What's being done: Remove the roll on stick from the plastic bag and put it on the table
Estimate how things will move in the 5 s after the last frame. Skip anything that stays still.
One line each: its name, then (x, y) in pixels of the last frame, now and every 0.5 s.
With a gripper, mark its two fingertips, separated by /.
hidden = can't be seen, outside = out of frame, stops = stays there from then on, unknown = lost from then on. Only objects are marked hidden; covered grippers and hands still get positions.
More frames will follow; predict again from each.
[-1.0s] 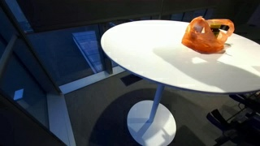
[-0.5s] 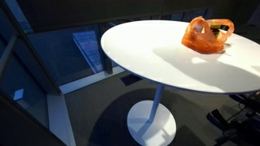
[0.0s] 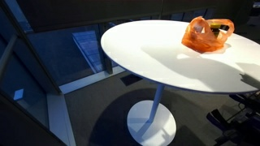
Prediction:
white roll-on stick: (198, 31) (198, 31) (198, 31) (198, 31) (198, 31) (198, 31) (198, 31) (198, 31) (198, 31) (198, 30) (199, 15)
black robot gripper: outside (220, 10)/(232, 9) (198, 12)/(212, 12) (192, 12)/(206, 13) (196, 10)/(211, 10) (195, 14)/(210, 14) (195, 18)/(210, 18) (195, 21)/(208, 20) (195, 24)/(207, 23) (198, 21)/(204, 20) (198, 7)/(205, 5)

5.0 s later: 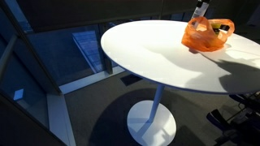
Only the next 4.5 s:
white roll-on stick: (199, 15) (197, 3) (196, 0) (196, 0) (195, 1) (194, 10) (190, 24) (182, 36) (181, 41) (179, 42)
black robot gripper: (198, 7)/(205, 5) outside outside outside outside outside (191, 12)/(197, 9) (183, 26)/(189, 23) (181, 32)/(187, 29) (178, 22)/(188, 19)

